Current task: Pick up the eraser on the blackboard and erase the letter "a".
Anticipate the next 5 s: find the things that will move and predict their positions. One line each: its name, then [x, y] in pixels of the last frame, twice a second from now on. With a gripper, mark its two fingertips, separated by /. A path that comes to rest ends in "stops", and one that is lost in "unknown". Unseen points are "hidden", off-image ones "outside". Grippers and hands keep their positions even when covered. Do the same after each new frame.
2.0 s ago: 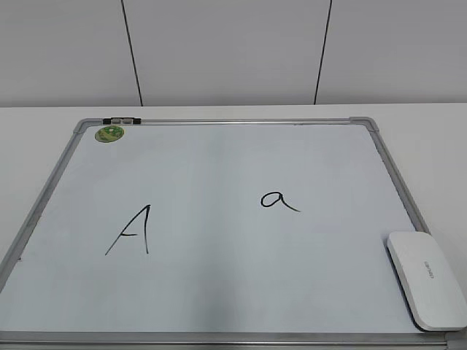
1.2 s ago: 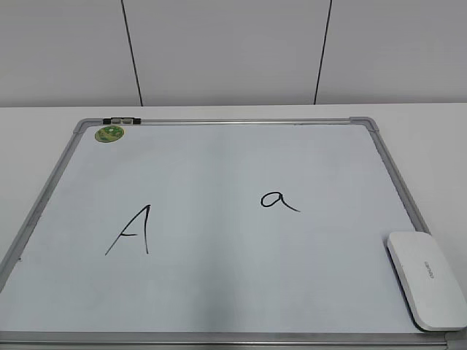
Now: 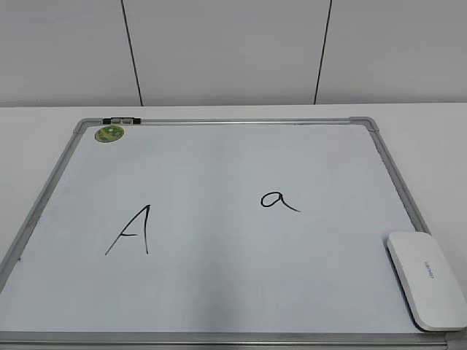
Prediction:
left gripper: outside outside outside [37, 184]/[31, 187] [42, 192]/[11, 197] [48, 201]/[22, 205] [41, 201]/[19, 206] [40, 203]/[23, 209] [41, 206]/[28, 210] [42, 208]/[33, 211] [42, 208]/[34, 211]

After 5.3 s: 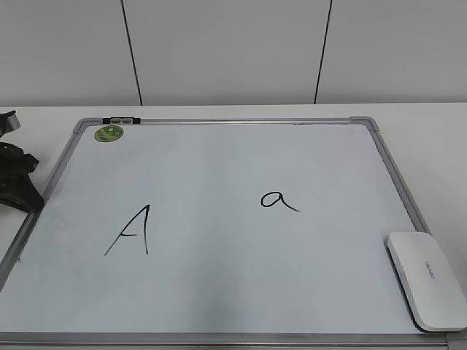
white eraser: [428, 281] [428, 281] [428, 281] [428, 281] [428, 281] [428, 281] [428, 281] [434, 277] [428, 240] [385, 192] [325, 194]
right gripper: outside outside outside [407, 281]/[466, 276] [401, 281]/[461, 277] [399, 283]/[461, 281] [401, 288]/[462, 284] [408, 284]/[464, 280] [402, 245]/[455, 239] [362, 196]/[414, 185] [306, 199]/[348, 186]

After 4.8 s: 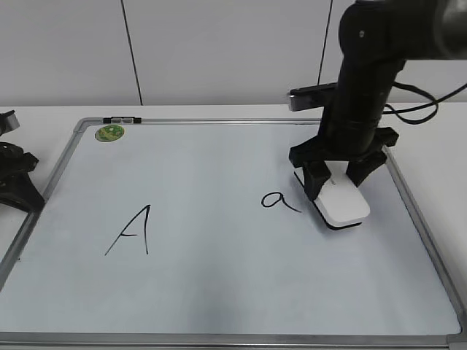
white eraser: [332, 194] [317, 196] [293, 204] [264, 213] [287, 201] [328, 181] [381, 163] [406, 178] [401, 192] [399, 196] [398, 198]
right gripper: [312, 199]/[356, 184] [298, 202]/[339, 188] [275, 212]/[313, 193] [246, 221]/[283, 198] [269, 209]/[308, 189] [310, 188]/[351, 173] [359, 169]/[408, 156] [384, 183]/[434, 177] [379, 196]/[427, 192] [376, 193]/[424, 190] [375, 181]/[421, 180]

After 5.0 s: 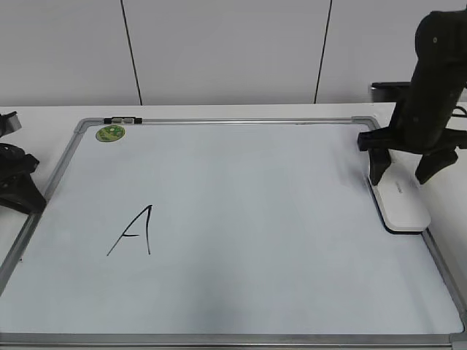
left gripper: [44, 209]/[31, 213] [44, 176]/[22, 184] outside outside outside outside outside outside outside outside outside
right gripper: [374, 184]/[421, 182] [379, 154]/[425, 151] [400, 93]/[452, 88] outside outside outside outside outside outside outside outside

